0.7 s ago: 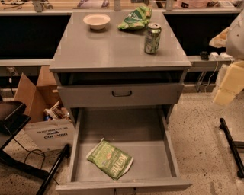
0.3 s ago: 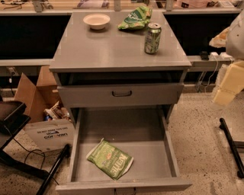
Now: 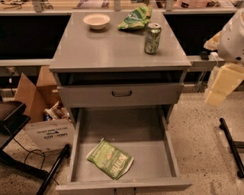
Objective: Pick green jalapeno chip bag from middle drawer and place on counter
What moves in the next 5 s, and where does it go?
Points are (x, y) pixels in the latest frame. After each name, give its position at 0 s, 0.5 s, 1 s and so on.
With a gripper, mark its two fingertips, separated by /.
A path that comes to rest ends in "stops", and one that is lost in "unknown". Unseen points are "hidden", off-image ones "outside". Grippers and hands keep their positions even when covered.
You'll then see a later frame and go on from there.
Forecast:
green jalapeno chip bag: (110, 159) (110, 159) (110, 159) (110, 159) (110, 159) (110, 159) (110, 159) (110, 159) (108, 159) (105, 160) (99, 163)
robot gripper with yellow fingers: (209, 107)/(207, 94) (178, 126)/(179, 112) (158, 136)/(161, 122) (143, 141)/(147, 128) (128, 147)/(133, 134) (124, 156)/(130, 143) (117, 171)/(125, 157) (112, 169)/(120, 155) (106, 174)/(116, 159) (102, 178)/(112, 165) (104, 173)/(108, 170)

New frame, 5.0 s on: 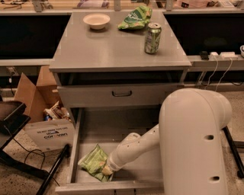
green jalapeno chip bag: (99, 163) (98, 165) (97, 167) (96, 158) (94, 129) (98, 99) (96, 73) (89, 53) (87, 48) (89, 48) (89, 50)
robot gripper with yellow fingers: (104, 173)/(108, 170) (104, 173)/(108, 171) (104, 174)/(107, 171) (103, 165)/(106, 163) (102, 137)/(106, 135) (108, 105)/(111, 104) (104, 79)/(108, 77) (96, 59)/(100, 57) (92, 53)/(96, 52) (92, 54)/(96, 52) (89, 56)/(98, 50)

